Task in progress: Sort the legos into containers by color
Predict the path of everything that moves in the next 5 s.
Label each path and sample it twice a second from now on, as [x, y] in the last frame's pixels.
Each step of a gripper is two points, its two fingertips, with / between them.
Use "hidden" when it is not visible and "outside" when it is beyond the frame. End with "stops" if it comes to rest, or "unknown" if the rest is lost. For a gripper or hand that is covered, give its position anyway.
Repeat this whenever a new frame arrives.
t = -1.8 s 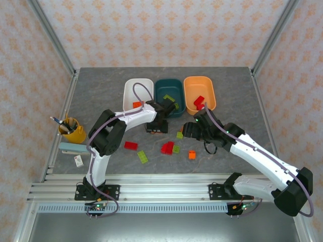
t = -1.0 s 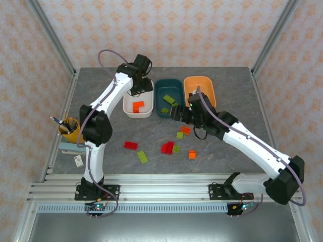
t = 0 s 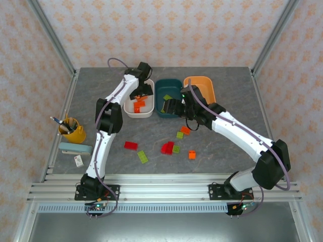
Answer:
long green lego brick: [143, 157] [143, 157] [143, 157] [143, 157] [144, 158] [153, 137] [162, 110] [165, 100] [162, 101] hidden hidden
robot's left gripper: [135, 98]/[147, 95] [129, 92]/[144, 87] [103, 132]/[117, 124] [98, 149]/[110, 139] [99, 150]/[112, 140] [104, 148]/[116, 138] [127, 130]/[140, 122] [134, 120]/[146, 113] [133, 120]/[146, 113] [136, 119]/[150, 113] [169, 121]/[184, 120]
robot's right gripper: [167, 106]/[180, 110] [163, 114]/[177, 114] [143, 149]/[154, 143] [138, 159]/[148, 153] [143, 159]/[149, 155] [146, 152]/[150, 149] [163, 104]/[168, 104] [162, 99]/[167, 100] [157, 97]/[167, 98] [176, 90]/[187, 91] [195, 125]/[209, 129]

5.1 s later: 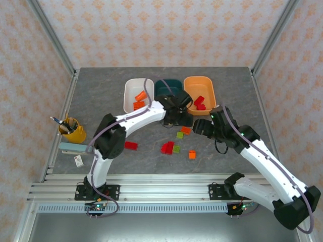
medium orange lego brick: [185, 130] [185, 130] [185, 131] hidden hidden hidden [137, 90] stops
robot's left gripper: [173, 122]/[188, 123] [177, 126]/[191, 130] [181, 129]/[189, 132] [170, 112]/[178, 113] [136, 90]/[143, 87] [134, 87]/[140, 82] [133, 91]/[143, 83] [109, 103]/[121, 91] [89, 144]/[101, 130] [86, 152]/[98, 137] [92, 153]/[105, 138]
robot's right gripper: [197, 126]/[212, 130] [202, 131]/[217, 137] [202, 131]/[218, 137] [197, 129]/[211, 134] [166, 111]/[180, 113] [159, 105]/[172, 108] [158, 107]/[172, 108] [135, 141]/[146, 132] [127, 152]/[137, 141] [131, 149]/[137, 142] [139, 142]/[143, 138]

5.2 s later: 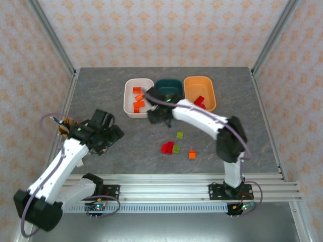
small green lego brick: [180, 135] [180, 135] [180, 135] [180, 135] [180, 135] [180, 135] [180, 135] [179, 134] hidden [175, 93] [175, 93]
robot's left gripper: [105, 147]/[119, 135] [147, 120]/[162, 114] [154, 115]/[169, 109] [153, 116]/[168, 110] [152, 117]/[167, 113] [167, 127]/[181, 128] [174, 133]/[185, 135] [176, 133]/[181, 134] [171, 101]/[176, 100] [173, 90]/[178, 88] [169, 93]/[178, 87]
robot's right gripper: [153, 119]/[158, 117] [197, 95]/[203, 96] [205, 96]/[210, 96] [202, 98]/[212, 98] [203, 83]/[215, 85] [202, 129]/[213, 133] [202, 136]/[213, 141] [202, 136]/[214, 141] [197, 125]/[207, 130] [193, 103]/[201, 109] [193, 102]/[202, 108]

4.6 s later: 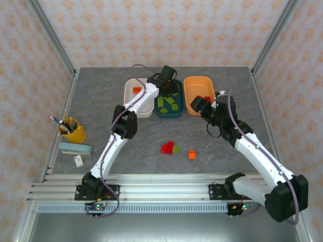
short red lego brick: [164, 148] [164, 148] [164, 148] hidden hidden [170, 135] [169, 135] [169, 135] [172, 131] [189, 108] [194, 98]
robot's left gripper: [172, 93]/[177, 90] [168, 91]/[178, 85] [135, 107]/[148, 100] [115, 143]/[129, 135] [111, 147]/[124, 138] [112, 146]/[125, 138] [119, 144]/[132, 137] [129, 136]/[142, 130] [131, 137]/[144, 132] [143, 118]/[157, 112] [158, 104]/[172, 98]
robot's right gripper: [193, 102]/[201, 108] [192, 102]/[202, 108] [167, 137]/[179, 131] [163, 153]/[177, 141] [164, 150]/[175, 137] [167, 138]/[179, 130] [163, 131]/[177, 133] [165, 133]/[173, 137] [168, 135]/[171, 136] [189, 104]/[193, 106] [191, 94]/[194, 95]

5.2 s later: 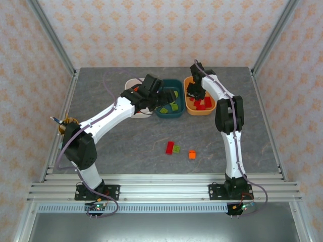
small orange lego brick: [192, 155] [192, 155] [192, 155] [192, 155] [192, 155] [191, 156] hidden hidden hidden [147, 101] [149, 102]
robot's left gripper: [159, 104]/[173, 97] [159, 106]/[173, 101] [165, 113]/[180, 115] [181, 141]/[193, 148] [185, 152]/[200, 154] [186, 156]/[196, 157] [187, 151]/[193, 152] [159, 111]/[165, 110] [140, 103]/[145, 101] [144, 102]/[149, 99] [140, 103]/[150, 98]
robot's right gripper: [190, 97]/[193, 99] [189, 88]/[198, 92] [199, 93]/[209, 98] [215, 137]/[226, 144] [219, 146]/[232, 154] [221, 148]/[233, 157] [215, 144]/[226, 152] [192, 122]/[202, 128] [172, 108]/[183, 111] [170, 107]/[181, 111] [168, 112]/[181, 113]

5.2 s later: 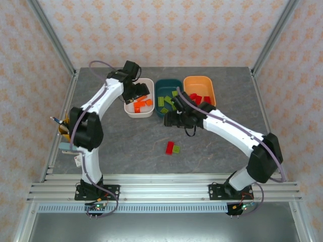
long red lego brick: [170, 148] [170, 148] [169, 148] [169, 148] [169, 145] [187, 105] [195, 91] [194, 90] stops
robot's left gripper: [134, 101]/[146, 95] [134, 128]/[149, 124] [130, 140]/[144, 137] [132, 144]/[146, 141] [134, 144]/[147, 142] [142, 118]/[156, 114] [151, 100]/[166, 96] [156, 96]/[170, 92] [155, 96]/[170, 93] [143, 120]/[158, 119] [130, 146]/[145, 146]
robot's right gripper: [168, 122]/[181, 122] [167, 137]/[180, 139] [166, 141]/[177, 144] [166, 147]/[174, 149] [167, 144]/[172, 144] [185, 103]/[190, 105] [194, 88]/[198, 90] [195, 85]/[198, 88] [193, 84]/[199, 90] [176, 106]/[189, 111] [170, 149]/[185, 152]

